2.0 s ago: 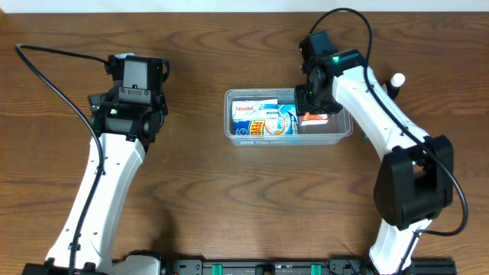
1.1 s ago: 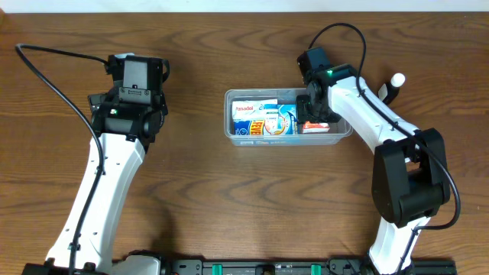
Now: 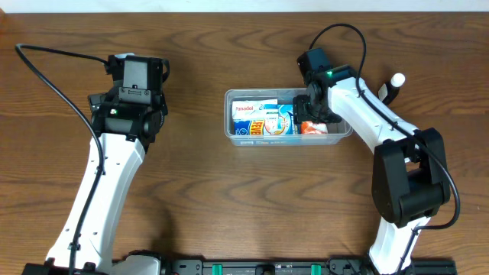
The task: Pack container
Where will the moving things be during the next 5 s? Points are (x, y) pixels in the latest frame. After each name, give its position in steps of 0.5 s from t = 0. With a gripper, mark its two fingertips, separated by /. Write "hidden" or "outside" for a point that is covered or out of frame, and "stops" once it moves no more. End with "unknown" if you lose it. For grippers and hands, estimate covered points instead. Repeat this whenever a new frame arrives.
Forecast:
red medicine box: (314, 121) (313, 121) (313, 121) (313, 121) (310, 121) (304, 121) stops
robot's right gripper: (300, 118)/(325, 117) (311, 117)/(316, 117) (332, 114)/(332, 114) (332, 121)/(332, 121) (329, 121)/(329, 121) (318, 123)/(318, 123) (324, 104)/(324, 104) (302, 117)/(302, 117) (301, 120)/(301, 120) (317, 91)/(319, 91) (399, 94)/(419, 98)

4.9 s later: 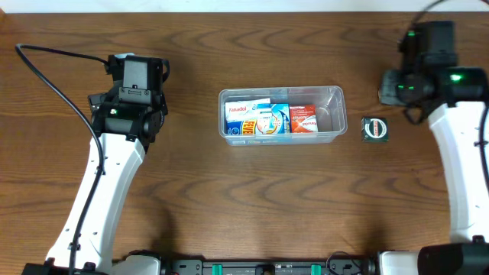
robot's right gripper: (393, 89)/(405, 91) (382, 114)/(422, 123) (371, 128)/(409, 134) (365, 125)/(397, 127) (363, 130)/(392, 132) (362, 127)/(394, 129) (360, 128)/(390, 130) (360, 129)/(387, 131) (363, 129)/(384, 130) (364, 133)/(384, 134) (359, 102)/(382, 102)

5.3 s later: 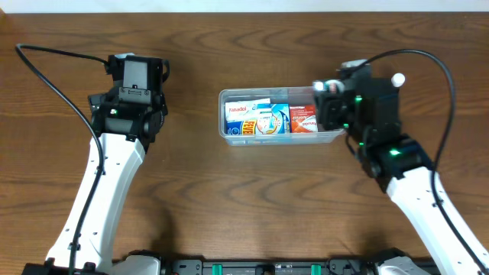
robot's right gripper: (318, 92)/(341, 89) (284, 101)/(304, 98) (274, 99)/(295, 95) (276, 106)/(296, 103) (275, 112)/(295, 110) (269, 109)/(291, 107) (267, 109)/(291, 107) (278, 107)/(295, 106) (294, 107)/(296, 107) (290, 110)/(293, 110) (312, 108)/(315, 108)

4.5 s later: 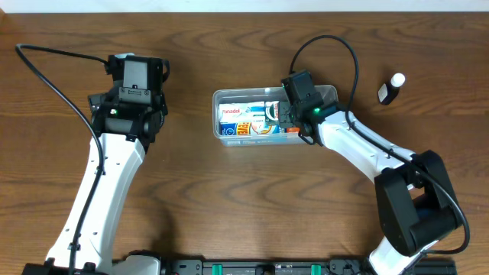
red medicine box: (299, 119) (299, 119) (299, 119) (301, 120) (303, 121) (307, 122) (310, 123) stops
small dark green box with white ring: (276, 112) (276, 112) (276, 112) (278, 113) (280, 114) (283, 115) (286, 116) stops
clear plastic container: (276, 115) (276, 115) (276, 115) (279, 116) (281, 117) (285, 118) (288, 119) stops
robot's right gripper: (290, 110)/(293, 110) (312, 108)/(315, 108) (329, 112)/(332, 112) (332, 113)/(332, 113) (335, 124)/(335, 124) (337, 116)/(337, 116) (368, 45)/(376, 46) (422, 47)/(442, 52) (392, 70)/(417, 75) (388, 75)/(409, 79) (386, 77)/(404, 79)

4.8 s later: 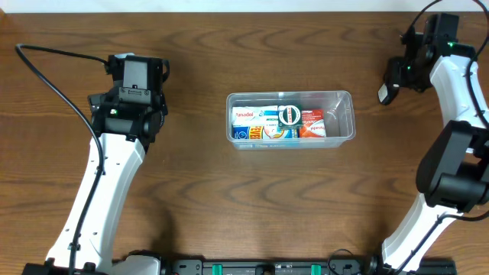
dark bottle with white cap: (391, 89) (391, 90) (391, 91) (390, 92) (369, 72) (346, 85) (338, 105) (338, 112) (336, 112) (333, 112) (334, 118)
robot's right gripper: (385, 77)/(405, 79) (388, 78)/(402, 79) (390, 80)/(401, 81) (393, 82)/(401, 83) (369, 57)/(379, 56) (345, 69)/(355, 68) (337, 96)/(345, 95) (337, 103)/(345, 103) (336, 102)/(344, 103) (331, 101)/(340, 102) (331, 108)/(339, 109)

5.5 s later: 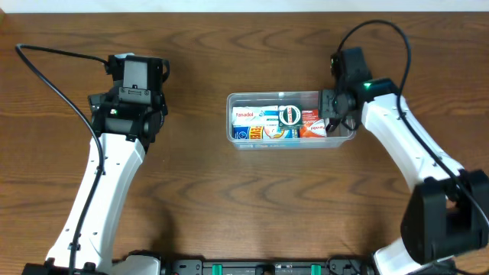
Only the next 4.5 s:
robot's right gripper: (324, 103)/(349, 104) (354, 97)/(403, 97) (394, 180)/(449, 178) (397, 210)/(451, 208) (399, 196)/(451, 193) (375, 155)/(422, 149) (356, 148)/(397, 143) (349, 155)/(390, 151) stops

